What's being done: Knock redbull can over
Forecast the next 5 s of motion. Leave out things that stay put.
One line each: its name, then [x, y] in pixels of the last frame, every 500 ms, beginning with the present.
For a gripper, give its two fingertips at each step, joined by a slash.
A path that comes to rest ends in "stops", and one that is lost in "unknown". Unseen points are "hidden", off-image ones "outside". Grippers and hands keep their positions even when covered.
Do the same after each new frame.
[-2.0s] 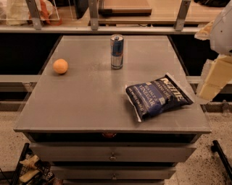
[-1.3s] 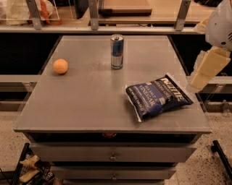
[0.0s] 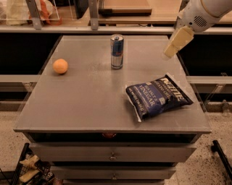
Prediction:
robot gripper: [165, 58]/[178, 15] [158, 55]/[175, 16] [152, 55]/[168, 20] [147, 56]/[161, 22] [145, 57]/[156, 25] [140, 58]/[147, 27] [133, 60]/[139, 29] [124, 63]/[130, 32] [117, 64]/[123, 33] [112, 64]/[118, 35] [109, 61]/[114, 42]

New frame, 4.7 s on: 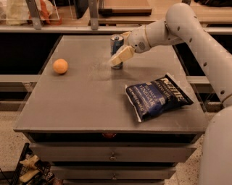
blue and silver Red Bull can: [117, 52] [116, 52] [119, 52] [126, 45] [132, 36] [135, 30] [130, 30] [123, 40] [117, 50] [114, 58] [113, 61]
robot gripper: [110, 64]/[116, 37] [108, 60]/[113, 44] [111, 57]/[115, 46] [119, 50]/[122, 39] [125, 43]/[128, 32] [128, 38]/[129, 27] [127, 41]/[123, 30] [121, 52]/[114, 42] [118, 62]/[109, 52] [118, 69]/[106, 61] [117, 72]/[105, 65]

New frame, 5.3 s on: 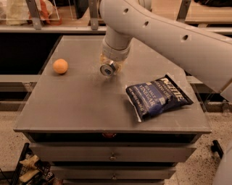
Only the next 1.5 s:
blue and silver Red Bull can: [112, 64] [111, 64] [112, 64] [100, 66]
robot gripper: [116, 74]/[104, 66] [116, 74]/[103, 67] [117, 74]/[104, 67] [129, 75]/[93, 59]

